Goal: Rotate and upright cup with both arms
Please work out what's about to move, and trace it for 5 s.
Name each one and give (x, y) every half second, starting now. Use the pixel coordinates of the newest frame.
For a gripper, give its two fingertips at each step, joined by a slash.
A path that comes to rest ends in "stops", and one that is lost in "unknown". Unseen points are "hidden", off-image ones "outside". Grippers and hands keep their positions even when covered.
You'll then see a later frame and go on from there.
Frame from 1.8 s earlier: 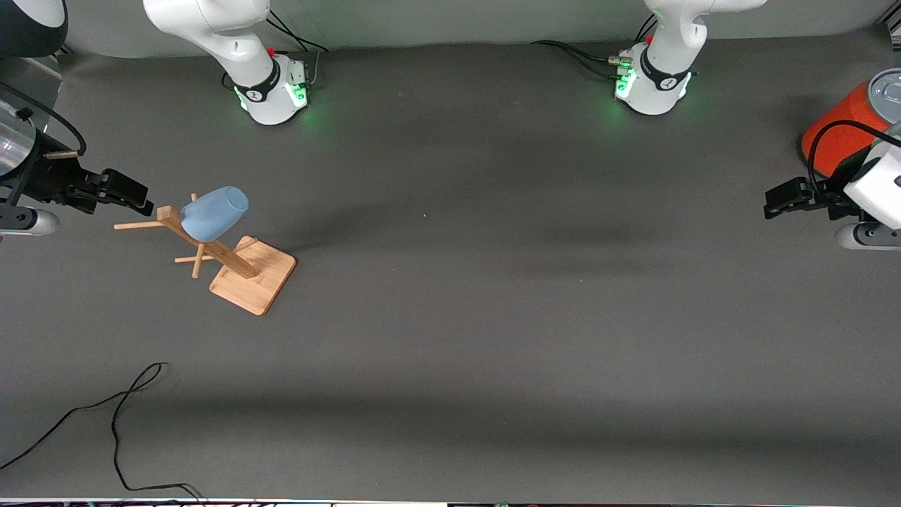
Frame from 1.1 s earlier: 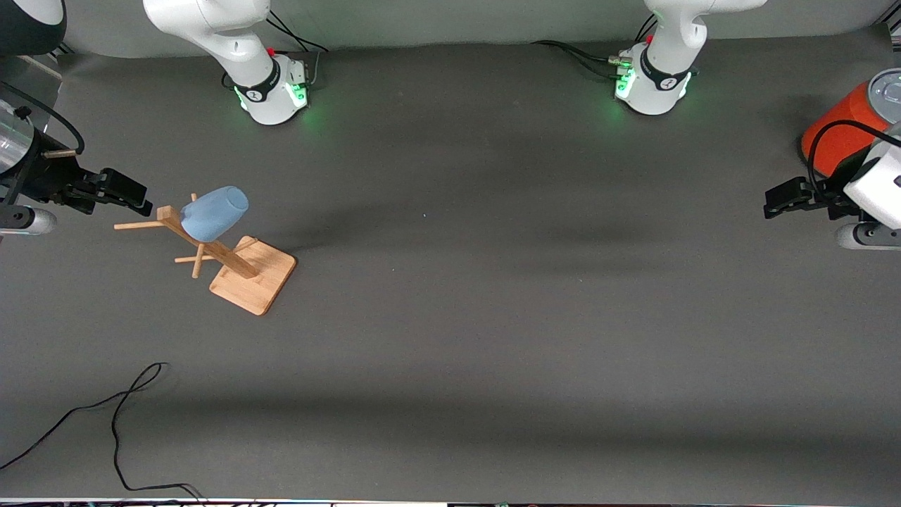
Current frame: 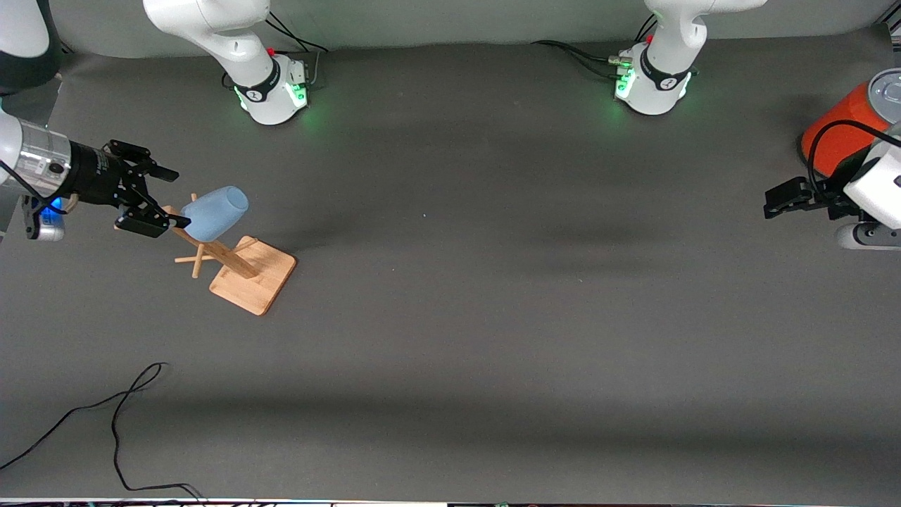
light blue cup: (214, 213) (214, 213) (215, 213) (218, 212) (212, 201) (274, 195) (363, 192) (440, 196) (478, 208) (480, 213) (479, 222)
robot's right gripper: (177, 179)/(188, 222) (198, 187)/(206, 229) (214, 195)/(220, 235) (221, 200)/(226, 233) (215, 190)/(219, 224) (263, 176)/(268, 211) (369, 183)/(380, 212) (431, 195)/(450, 218) (471, 200)/(482, 226) (470, 201)/(480, 226) (474, 206)/(485, 237)

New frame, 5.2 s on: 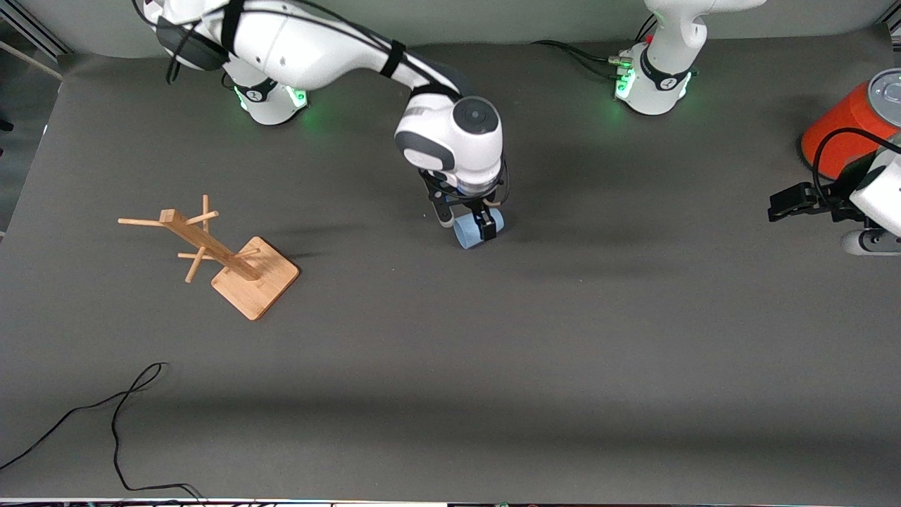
light blue cup: (479, 227) (483, 236) (489, 246) (496, 254) stops
robot's left gripper: (773, 216)/(832, 216) (771, 215)/(830, 215) (751, 212)/(810, 213) (707, 210)/(765, 208) (585, 218)/(638, 205) (491, 247)/(534, 228) (470, 262)/(504, 241) (489, 273)/(520, 253) (491, 267)/(521, 248) (500, 256)/(527, 237) (513, 242)/(520, 237)
robot's right gripper: (470, 204)/(483, 236) (404, 189)/(431, 222) (228, 207)/(266, 233) (131, 223)/(177, 233) (124, 223)/(171, 228) (137, 222)/(185, 225) (138, 221)/(186, 223) (139, 221)/(186, 223) (140, 220)/(188, 223) (144, 218)/(191, 221) (144, 210)/(193, 212)

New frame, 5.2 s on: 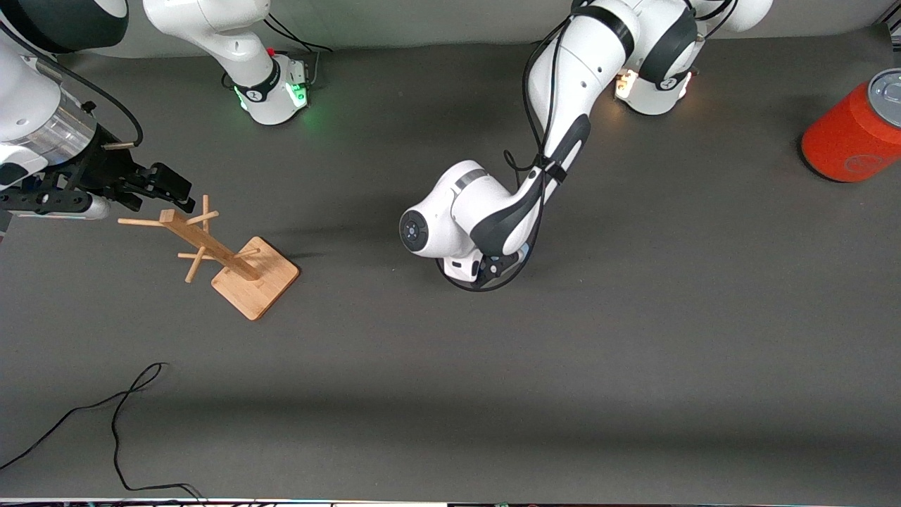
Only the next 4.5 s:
robot's left gripper: (514, 239)/(517, 236) (504, 237)/(507, 235) (509, 252)/(512, 251) (521, 234)/(524, 234) (518, 237)/(521, 237) (509, 243)/(524, 239) (502, 236)/(540, 228) (558, 207)/(603, 199) (685, 198)/(735, 193) (746, 203)/(803, 200)

